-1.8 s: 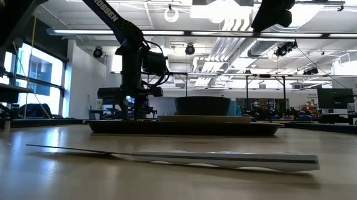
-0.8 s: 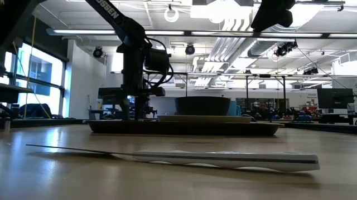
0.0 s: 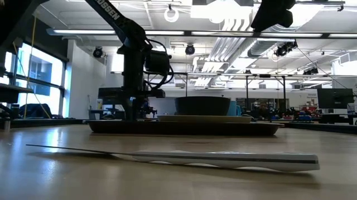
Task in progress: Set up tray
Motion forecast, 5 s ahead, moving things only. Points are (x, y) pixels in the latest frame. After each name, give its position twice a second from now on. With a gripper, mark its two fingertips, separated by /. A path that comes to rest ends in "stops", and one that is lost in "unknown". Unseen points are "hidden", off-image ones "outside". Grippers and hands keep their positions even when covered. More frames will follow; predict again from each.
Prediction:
robot's left gripper: (130, 123)/(134, 123) (129, 123)/(133, 123) (129, 123)/(133, 123) (129, 123)/(133, 123) (129, 123)/(133, 123) (128, 123)/(135, 123) (130, 118)/(137, 118) (131, 98)/(137, 98) (137, 47)/(143, 44) (134, 4)/outside outside
robot's right gripper: (252, 28)/(254, 33) (252, 28)/(254, 33) (254, 30)/(256, 34) (254, 29)/(256, 34) (254, 29)/(256, 34) (254, 29)/(256, 34) (254, 29)/(256, 34) (255, 26)/(257, 32) (261, 4)/(261, 14) outside outside

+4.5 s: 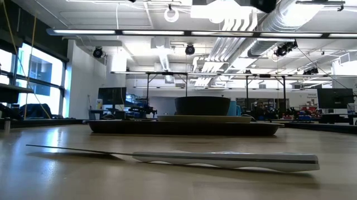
white-handled knife: (208, 159) (208, 159) (208, 159) (208, 159) (208, 159) (208, 159) (207, 159) (170, 127) (118, 84) (127, 98) (139, 110)
robot's left gripper: (134, 4)/outside outside outside outside outside outside outside outside outside outside outside
robot's right gripper: outside outside outside/(169, 14) (177, 77)/(189, 95) (155, 105)/(170, 116) (150, 146)/(166, 150) (164, 161)/(170, 161) (139, 133)/(141, 134) (106, 78)/(108, 79) (136, 93)/(136, 93) (144, 107)/(145, 107)

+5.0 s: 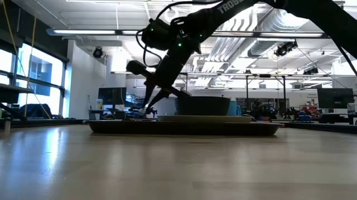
robot's left gripper: outside outside outside outside outside outside outside (133, 4)/outside (145, 77)/(151, 74) (140, 112)/(143, 112) (139, 116)/(146, 114)
robot's right gripper: (145, 106)/(145, 107) (143, 105)/(143, 105) (141, 104)/(142, 105) (140, 104)/(143, 106) (138, 102)/(144, 106) (127, 87)/(132, 91) (153, 40)/(156, 42) outside (240, 4)/(241, 5) (239, 12)/(240, 14) (238, 14)/(238, 14)

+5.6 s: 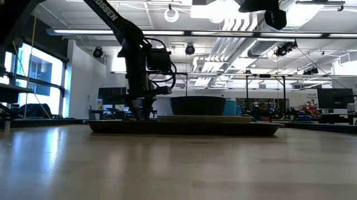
robot's left gripper: (140, 123)/(148, 122) (141, 123)/(145, 123) (138, 124)/(142, 123) (139, 124)/(143, 123) (140, 124)/(144, 123) (140, 124)/(145, 123) (139, 124)/(143, 123) (136, 124)/(149, 122) (139, 114)/(152, 112) (141, 90)/(150, 90) (166, 40)/(171, 35)
robot's right gripper: (238, 12)/(238, 13) (238, 12)/(238, 13) (238, 12)/(238, 13) (239, 11)/(239, 11) (239, 11)/(239, 11) (239, 11)/(239, 11) (239, 11)/(239, 11) (239, 11)/(239, 11) (239, 11)/(239, 11) (242, 13)/(242, 13) outside

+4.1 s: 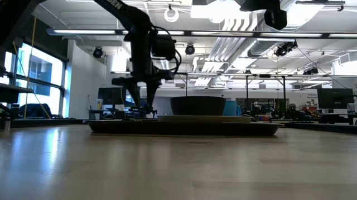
robot's left gripper: (139, 109)/(151, 107) (146, 84)/(155, 83) (173, 27)/(177, 22) (156, 12)/(157, 10) (120, 33)/(120, 31) (102, 49)/(102, 47) (97, 42)/(97, 40) (94, 80)/(92, 78) stops
robot's right gripper: (239, 11)/(240, 11) (243, 11)/(243, 11) outside (285, 22)/(285, 22) (282, 42)/(282, 42) (274, 46)/(274, 46) (276, 41)/(276, 41) (274, 54)/(274, 54) stops

